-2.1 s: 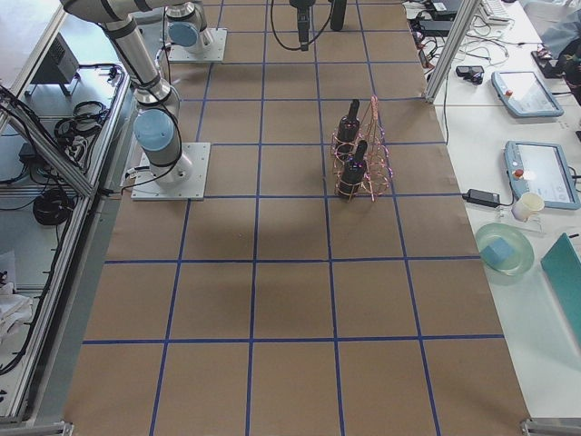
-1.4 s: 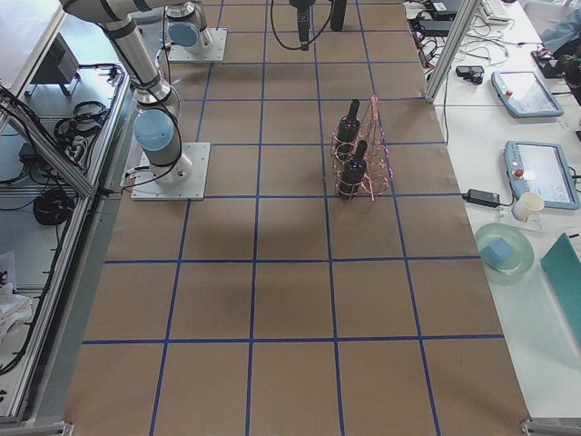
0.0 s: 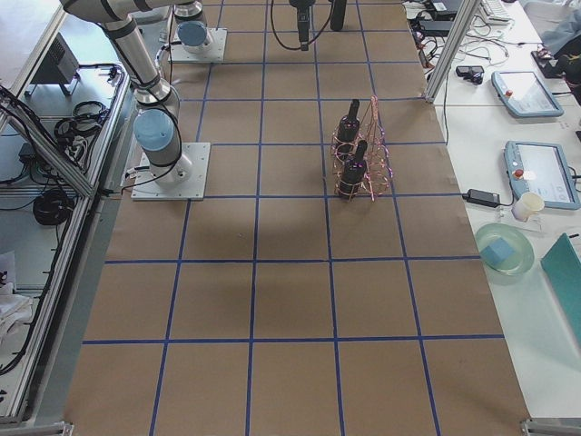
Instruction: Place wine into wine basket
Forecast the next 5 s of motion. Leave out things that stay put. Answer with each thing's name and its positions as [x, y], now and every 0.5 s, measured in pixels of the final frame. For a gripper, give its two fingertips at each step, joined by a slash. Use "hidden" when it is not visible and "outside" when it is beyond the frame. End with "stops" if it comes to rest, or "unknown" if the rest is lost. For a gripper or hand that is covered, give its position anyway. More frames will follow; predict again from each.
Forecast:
dark wine bottle: [338, 11] [338, 11] [338, 11] [338, 11] [338, 11] [338, 11] [339, 12] [340, 14] [338, 22] [320, 47] [305, 65]

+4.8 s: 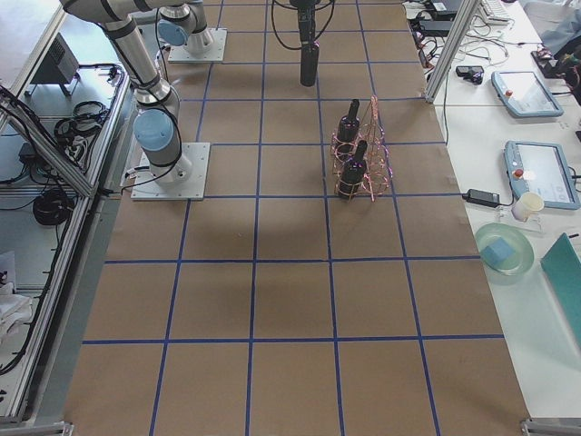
dark wine bottle: [309, 62] [301, 70] [297, 71] [295, 72] stops
left gripper: [310, 32]/[310, 28] [302, 41]/[302, 37] [298, 42]/[298, 39] [296, 43]/[296, 38] [294, 43]/[294, 36] [297, 28]/[297, 21] outside outside outside outside outside
right gripper: [305, 50]/[304, 41] [305, 50]/[304, 41] [305, 50]/[304, 41] [305, 50]/[304, 41] [305, 50]/[304, 41] [305, 49]/[304, 41] [304, 48]/[303, 40] [300, 45]/[300, 37] [295, 42]/[295, 34] stops

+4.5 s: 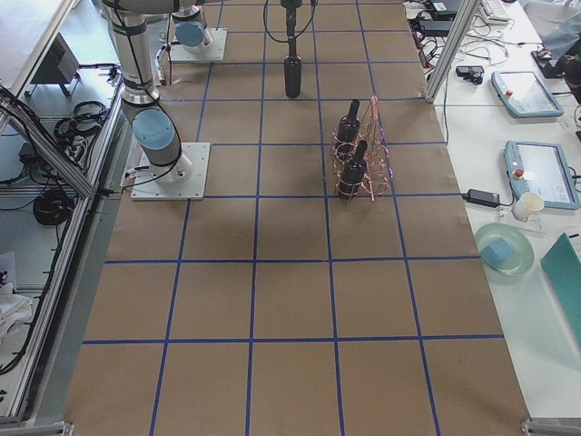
dark wine bottle: [292, 74] [292, 74] [292, 74] [292, 74] [292, 74] [292, 74] [294, 80] [297, 89] [299, 98] [316, 110] [335, 122]
right gripper: [290, 38]/[290, 30] [291, 40]/[291, 32] [292, 42]/[292, 34] [293, 44]/[293, 37] [293, 44]/[293, 38] [292, 44]/[292, 39] [295, 50]/[295, 46] [299, 59]/[299, 55] [303, 68]/[303, 64] [320, 80]/[320, 75] [340, 92]/[340, 88]

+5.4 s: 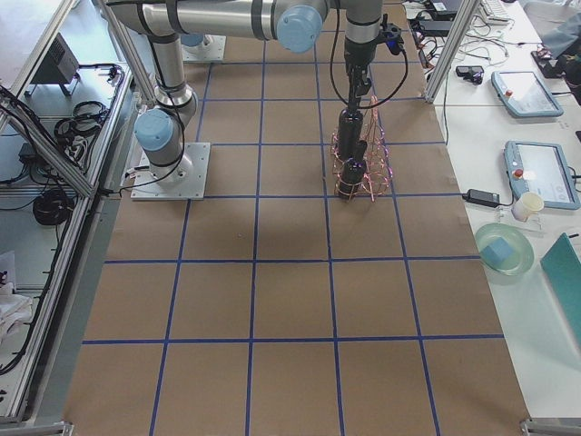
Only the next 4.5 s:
dark wine bottle: [350, 131] [353, 133] [352, 138] [351, 142] [350, 146] stops
right gripper: [354, 101]/[354, 96] [360, 104]/[360, 100] [359, 111]/[359, 106] [358, 118]/[358, 113] [358, 123]/[358, 119] [358, 122]/[358, 117] [360, 105]/[360, 98] [346, 87]/[345, 78] [320, 69]/[319, 60] [320, 70]/[319, 61]

